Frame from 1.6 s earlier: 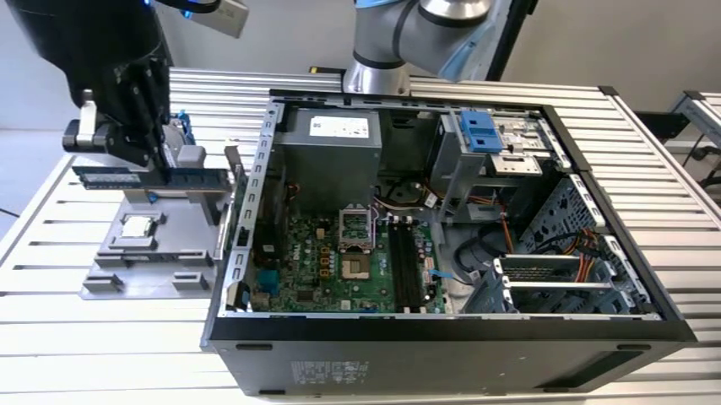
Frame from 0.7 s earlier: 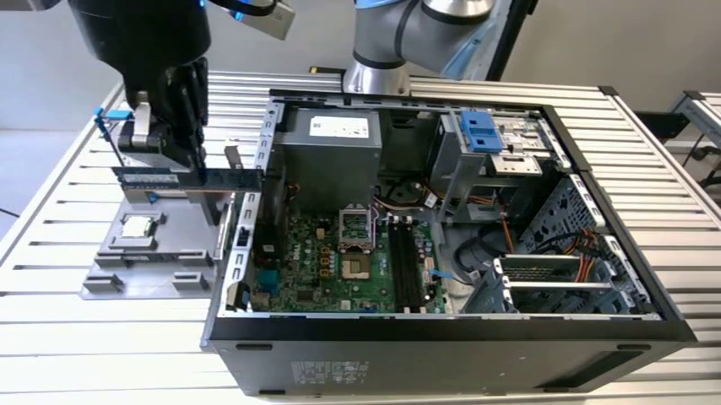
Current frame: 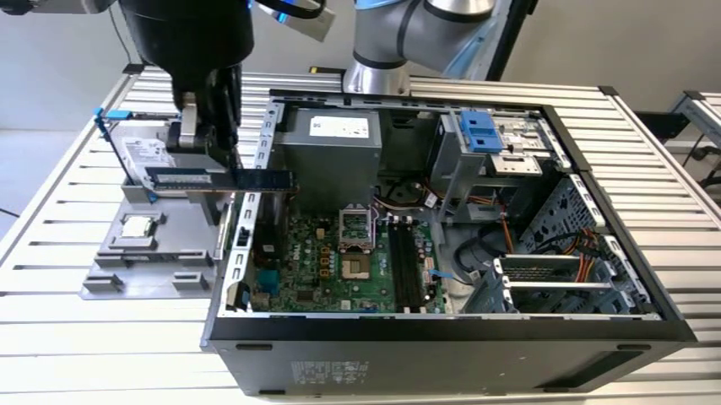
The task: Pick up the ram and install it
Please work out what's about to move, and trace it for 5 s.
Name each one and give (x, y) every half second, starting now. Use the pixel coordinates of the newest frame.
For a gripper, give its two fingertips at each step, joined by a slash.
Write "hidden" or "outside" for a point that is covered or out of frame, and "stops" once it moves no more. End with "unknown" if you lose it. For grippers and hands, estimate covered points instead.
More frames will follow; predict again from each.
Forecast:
blue RAM stick: (222, 180) (237, 180) (246, 180) (246, 180) (248, 180) (262, 180) (280, 180) (299, 180) (319, 180) (340, 181) (360, 181)
gripper: (227, 179)/(227, 179) (248, 179)/(248, 179) (251, 179)/(251, 179) (251, 179)/(251, 179) (251, 179)/(251, 179) (266, 179)/(266, 179) (285, 180)/(285, 180) (303, 180)/(303, 180) (322, 180)/(322, 180) (342, 181)/(342, 181) (363, 181)/(363, 181)

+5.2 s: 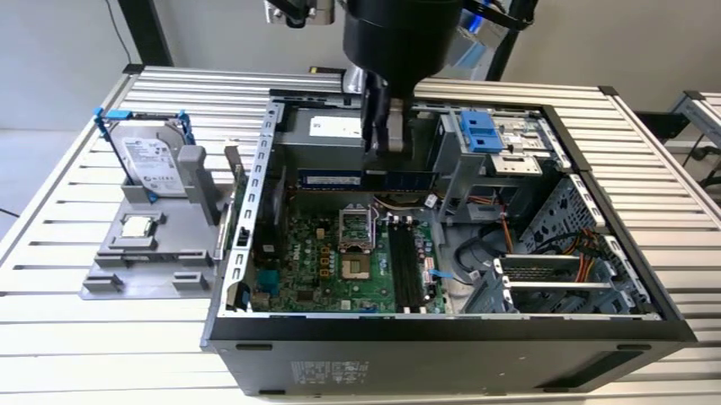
blue RAM stick: (368, 181) (390, 181) (412, 182) (434, 182) (443, 178) (444, 172) (446, 165) stops
gripper: (371, 181)/(371, 181) (392, 182)/(392, 182) (415, 182)/(415, 182) (437, 182)/(437, 182) (452, 181)/(452, 181) (450, 170)/(450, 170) (447, 162)/(447, 162) stops

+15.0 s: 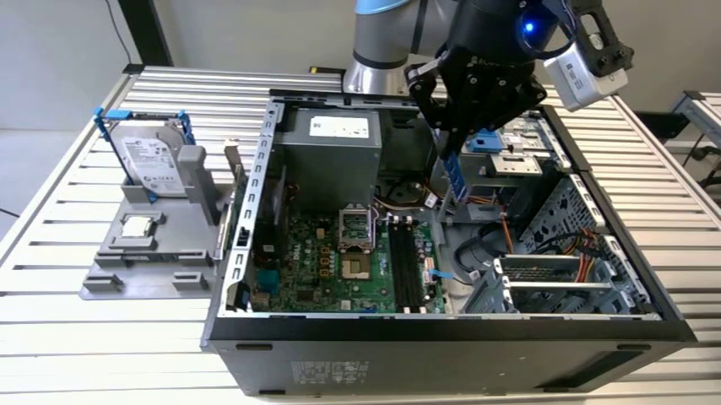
blue RAM stick: (447, 156) (447, 159) (446, 162) (446, 165) (445, 170) (443, 173) (443, 174) (443, 175) (443, 175) (442, 178) (439, 184)
gripper: (446, 153)/(446, 153) (449, 156)/(449, 156) (448, 158)/(448, 158) (447, 162)/(447, 162) (445, 167)/(445, 167) (443, 171)/(443, 171) (443, 173)/(443, 173) (443, 173)/(443, 173) (443, 173)/(443, 173) (442, 175)/(442, 175) (439, 185)/(439, 185)

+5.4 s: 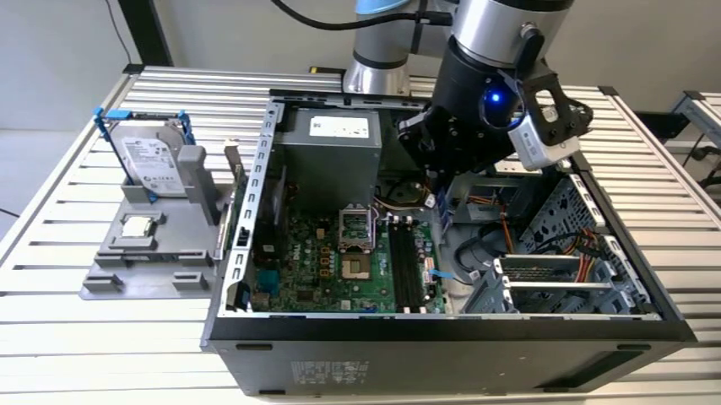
blue RAM stick: (437, 190) (436, 195) (434, 200) (433, 205) (431, 210) (430, 214) (429, 217) (429, 219) (429, 222) (429, 226) (428, 232)
gripper: (437, 189)/(437, 189) (436, 194)/(436, 194) (434, 199)/(434, 199) (433, 204)/(433, 204) (431, 209)/(431, 209) (429, 213)/(429, 213) (427, 218)/(427, 218) (427, 220)/(427, 220) (428, 224)/(428, 224) (428, 230)/(428, 230) (428, 236)/(428, 236)

